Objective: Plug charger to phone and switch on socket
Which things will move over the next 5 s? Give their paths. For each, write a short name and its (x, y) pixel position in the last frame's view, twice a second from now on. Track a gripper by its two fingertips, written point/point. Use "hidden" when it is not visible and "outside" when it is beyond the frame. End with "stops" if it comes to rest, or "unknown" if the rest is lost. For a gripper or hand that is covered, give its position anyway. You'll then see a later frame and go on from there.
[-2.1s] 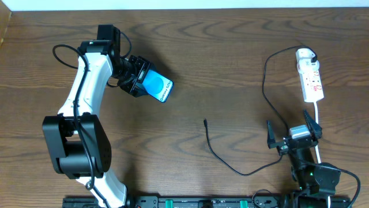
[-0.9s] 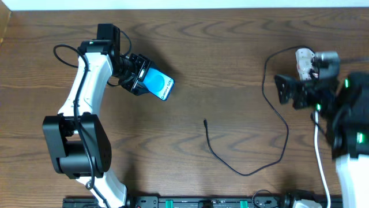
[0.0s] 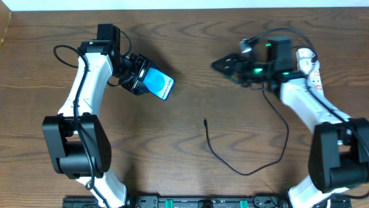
blue-screen smartphone: (154, 81) (153, 80) (161, 79) (176, 77) (177, 77) (184, 75) (187, 65) (183, 59) (173, 58) stops
robot's left gripper: (149, 88)/(158, 70) (150, 87)/(157, 68) (161, 87)/(167, 68) (174, 86)/(180, 66) (175, 86)/(180, 66) (172, 88)/(180, 62) (156, 75)/(164, 47) (153, 74)/(161, 46) (152, 74)/(160, 46) (156, 67)/(162, 45) (161, 63)/(167, 41)
robot's right gripper: (209, 66)/(222, 74) (170, 79)/(187, 81) (170, 78)/(185, 80) (178, 79)/(184, 80) (180, 80)/(181, 80) (186, 76)/(186, 76) (197, 64)/(197, 64) (186, 58)/(186, 59) (174, 61)/(174, 61) stops

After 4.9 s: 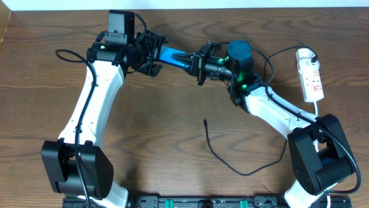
blue-screen smartphone: (172, 57) (174, 58) (175, 57) (179, 53) (179, 53) (179, 53) (177, 52) (177, 52) (177, 51) stops
robot's left gripper: (161, 63)/(167, 42) (158, 60)/(163, 39) (157, 60)/(162, 39) (159, 55)/(163, 35) (163, 54)/(167, 34) (170, 53)/(174, 35) (171, 50)/(173, 39) (171, 48)/(173, 40) (172, 46)/(173, 42) (172, 43)/(173, 40) (172, 41)/(173, 38)
robot's right gripper: (172, 59)/(172, 59) (173, 62)/(173, 62) (175, 60)/(175, 60) (181, 55)/(181, 55) (183, 52)/(183, 52) (181, 53)/(181, 54) (181, 53)/(181, 53) (179, 54)/(179, 54) (179, 53)/(179, 53) stops

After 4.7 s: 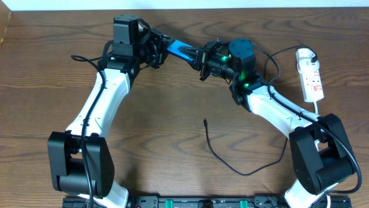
blue-screen smartphone: (178, 49) (178, 49) (178, 48) (177, 47) (161, 45) (146, 47) (136, 55) (132, 56) (125, 55) stops
robot's left gripper: (172, 41)/(173, 39) (172, 41)/(173, 38) (172, 38)/(173, 37) (172, 38)/(173, 37) (166, 37)/(166, 36) (139, 34)/(139, 33) (138, 39)/(138, 39) (138, 39)/(138, 39) (127, 38)/(127, 37) stops
robot's right gripper: (179, 51)/(179, 51) (178, 51)/(178, 52) (178, 50)/(178, 54) (178, 45)/(177, 60) (180, 38)/(178, 66) (186, 38)/(187, 62) (177, 66)/(185, 71) (182, 95)/(199, 97) (193, 107)/(216, 104) (192, 117)/(217, 114) (198, 125)/(222, 122)

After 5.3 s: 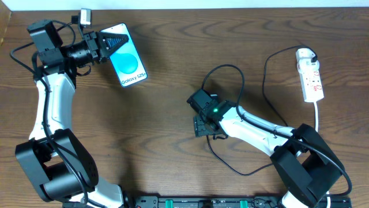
blue-screen smartphone: (124, 55) (124, 55) (124, 55) (124, 55) (124, 55) (123, 52) (122, 49) (119, 38) (125, 34) (136, 33) (139, 33)
black charging cable: (281, 118) (281, 118) (281, 118) (281, 118) (281, 118) (272, 124) (262, 132) (251, 131) (244, 126) (243, 125) (242, 124)
robot's left gripper: (127, 38)/(127, 37) (127, 38)/(127, 37) (127, 38)/(127, 37) (127, 38)/(127, 37) (127, 38)/(127, 37) (127, 38)/(127, 37) (125, 33)/(125, 33) (119, 19)/(119, 18) (123, 15)/(123, 15) (136, 15)/(135, 15) (138, 15)/(138, 14)
robot's right gripper: (201, 127)/(219, 125) (206, 128)/(214, 127) (205, 127)/(212, 126) (207, 127)/(208, 127) (208, 126)/(208, 126) (187, 115)/(187, 115) (170, 101)/(170, 101) (164, 92)/(164, 92) (160, 84)/(160, 84) (159, 83)/(159, 83) (159, 79)/(159, 79)

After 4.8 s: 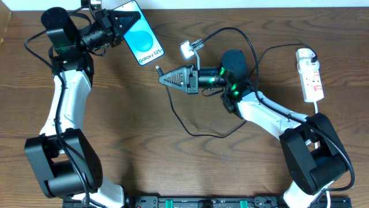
blue-screen smartphone: (139, 33) (139, 33) (141, 34) (144, 35) (144, 35) (143, 34) (141, 34) (143, 34) (145, 35) stops
robot's left gripper: (139, 15)/(139, 15) (139, 15)/(139, 14) (142, 16)/(143, 15) (143, 16)/(144, 15) (147, 16)/(147, 16) (143, 15)/(143, 15) (141, 16)/(142, 15) (146, 17)/(146, 16) (146, 17)/(146, 16) (146, 17)/(146, 16) (152, 16)/(152, 15)

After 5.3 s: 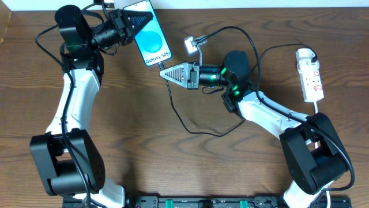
blue-screen smartphone: (148, 34) (131, 37) (138, 45) (155, 56) (178, 71) (180, 79) (180, 80) (183, 86) (189, 94) (188, 100) (187, 102)
black charging cable: (241, 123) (234, 120) (236, 121) (241, 123) (255, 131) (262, 133) (263, 132) (266, 131) (270, 130) stops
robot's left gripper: (152, 16)/(152, 15) (135, 19)/(135, 19) (130, 21)/(130, 21) (150, 37)/(150, 37) (185, 58)/(185, 58) (183, 68)/(184, 67) (179, 68)/(179, 68) (188, 75)/(188, 75) (193, 86)/(194, 85) (193, 89)/(194, 89) (193, 92)/(193, 92)
robot's right gripper: (160, 74)/(160, 74) (161, 69)/(167, 67) (180, 78)/(193, 84) (216, 91)/(237, 98) (232, 91)/(258, 97) stops

